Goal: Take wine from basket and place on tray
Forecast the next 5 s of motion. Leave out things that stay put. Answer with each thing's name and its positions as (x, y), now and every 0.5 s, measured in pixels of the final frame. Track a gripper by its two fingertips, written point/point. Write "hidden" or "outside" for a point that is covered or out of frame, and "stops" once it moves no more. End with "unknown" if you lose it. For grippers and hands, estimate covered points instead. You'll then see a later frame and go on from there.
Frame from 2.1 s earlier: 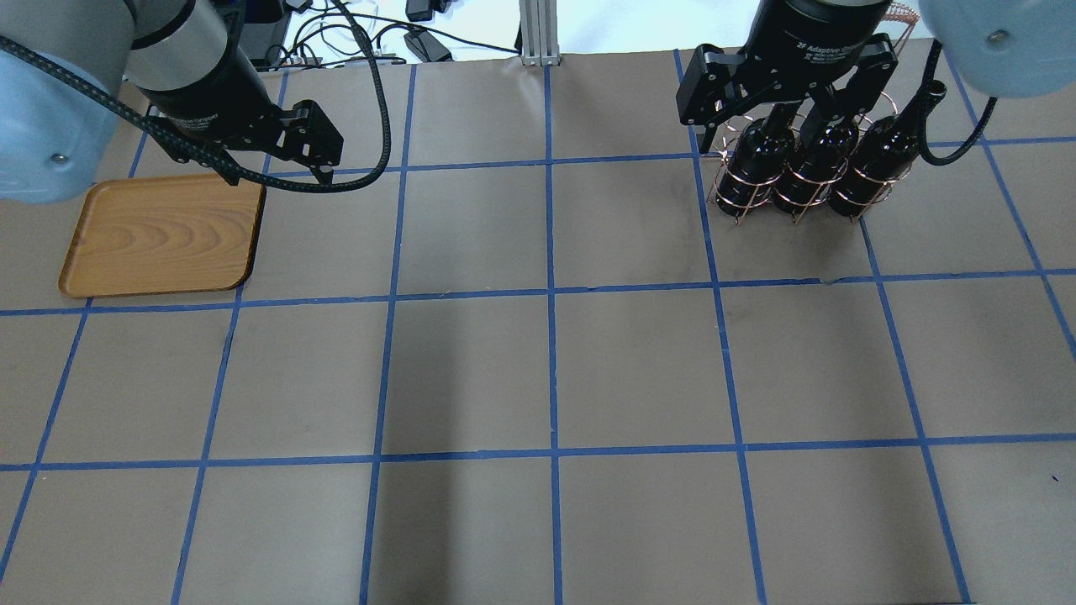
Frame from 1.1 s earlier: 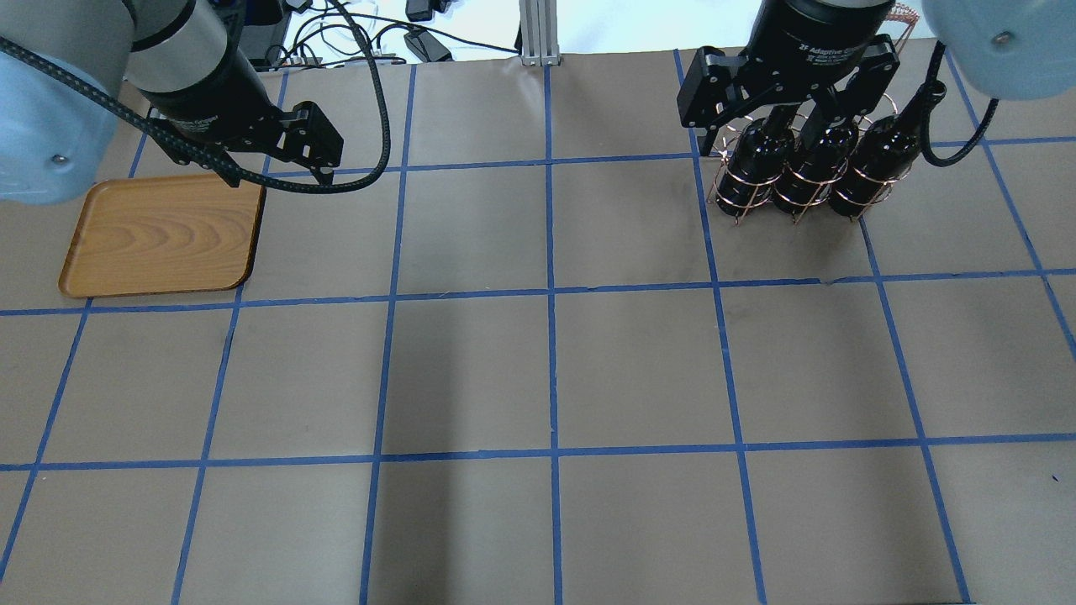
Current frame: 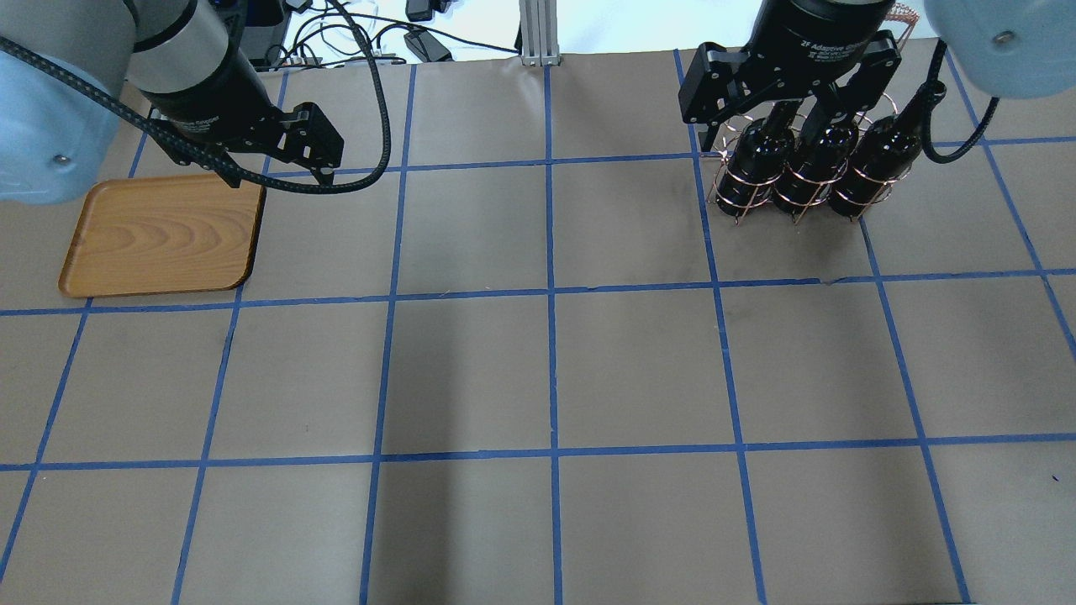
dark wine bottle: (820, 153) (820, 153) (820, 153) (820, 153) (820, 153) (827, 144) (838, 129) (849, 118) (854, 177) (748, 256) (662, 301)
robot's left gripper: (241, 180)/(325, 182) (242, 181)/(326, 182) (242, 181)/(326, 182) (242, 181)/(325, 182) (241, 181)/(325, 182) (240, 180)/(324, 182) (237, 179)/(321, 181) (229, 176)/(314, 176) (211, 169)/(296, 167) (160, 161)/(245, 159) (99, 160)/(185, 160)
robot's right gripper: (711, 139)/(809, 133) (753, 104)/(843, 97) (824, 85)/(902, 74) (825, 85)/(896, 71) (836, 97)/(881, 87) (849, 97)/(874, 91) (869, 72)/(897, 66) (920, 52)/(954, 44) (899, 108)/(933, 104) (766, 210)/(798, 207) (647, 259)/(678, 257)

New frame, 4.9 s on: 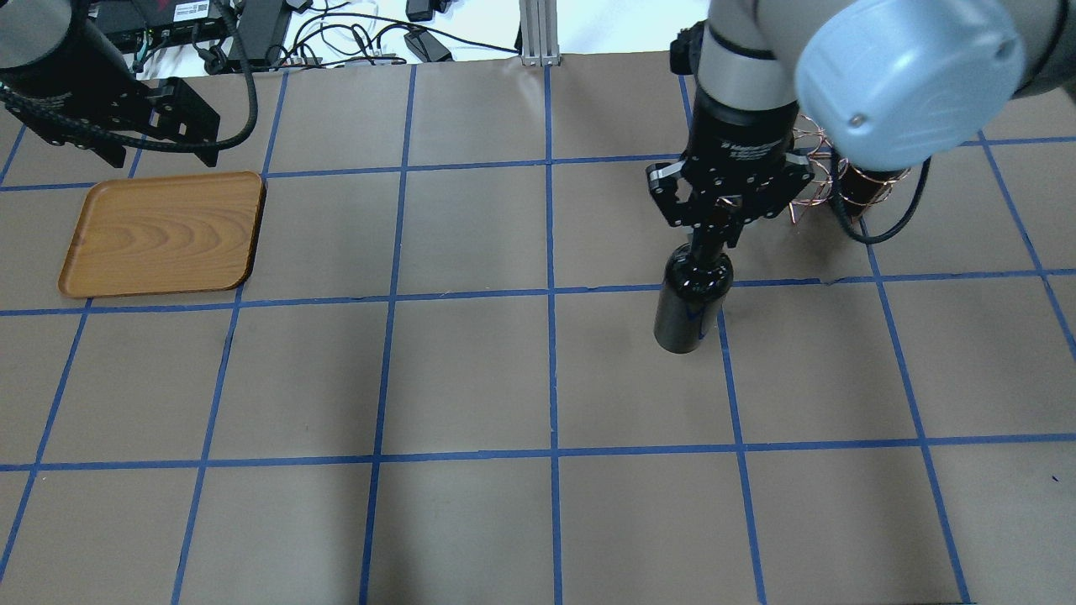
dark wine bottle: (694, 292) (592, 318) (534, 328) (494, 328) (467, 329) (463, 332) (459, 336) stops
robot's left gripper: (113, 160)/(198, 159) (89, 161)/(175, 161) (90, 163)/(175, 162) (93, 163)/(178, 163) (97, 164)/(182, 164) (97, 164)/(182, 164) (98, 164)/(183, 164) (100, 165)/(185, 164) (100, 164)/(185, 164) (108, 168)/(192, 167) (160, 168)/(242, 170)
robot's right gripper: (675, 252)/(707, 250) (583, 284)/(613, 282) (524, 297)/(553, 296) (469, 294)/(497, 295) (449, 300)/(477, 301) (444, 304)/(473, 306) (441, 307)/(469, 309) (435, 307)/(468, 309) (403, 302)/(482, 306) (435, 258)/(519, 259) (542, 202)/(632, 200)

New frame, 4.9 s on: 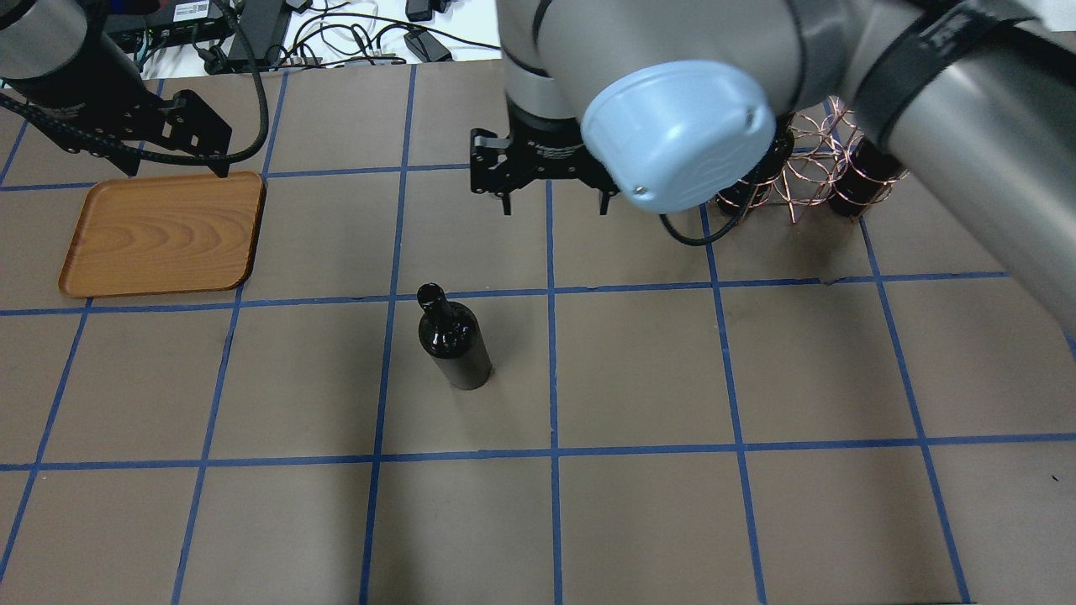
dark wine bottle: (454, 339) (454, 339) (454, 339) (454, 339) (454, 339) (454, 339) (427, 309) (390, 266) (290, 215) (185, 189) (133, 187)
robot's left gripper: (138, 169)/(222, 170) (234, 184)/(315, 184) (340, 236)/(422, 239) (375, 288)/(454, 292) (393, 295)/(464, 298) (403, 296)/(460, 298) (417, 306)/(442, 307) (385, 254)/(411, 255) (245, 162)/(270, 167) (119, 133)/(143, 138) (65, 137)/(87, 142)
robot's right gripper: (510, 210)/(597, 210) (607, 172)/(701, 168) (656, 142)/(752, 140) (670, 139)/(770, 137) (679, 148)/(780, 144) stops

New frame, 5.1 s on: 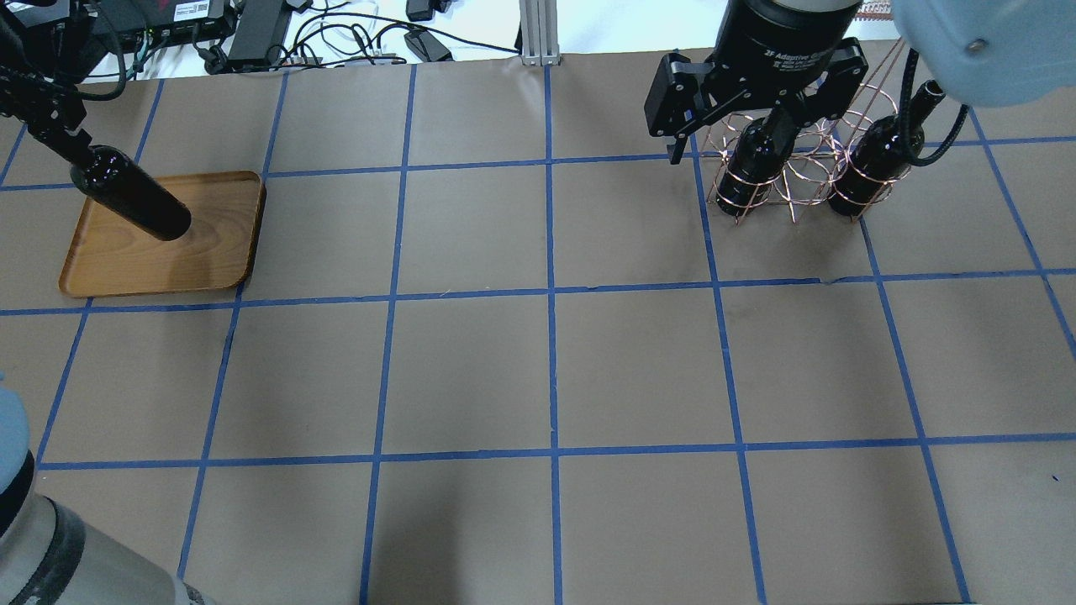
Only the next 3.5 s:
robot's left gripper: (60, 139)/(81, 143) (56, 153)/(77, 157) (59, 155)/(80, 159) (20, 130)/(85, 140) (56, 107)/(137, 112) (205, 128)/(291, 129) (240, 158)/(326, 161) (235, 183)/(324, 180)

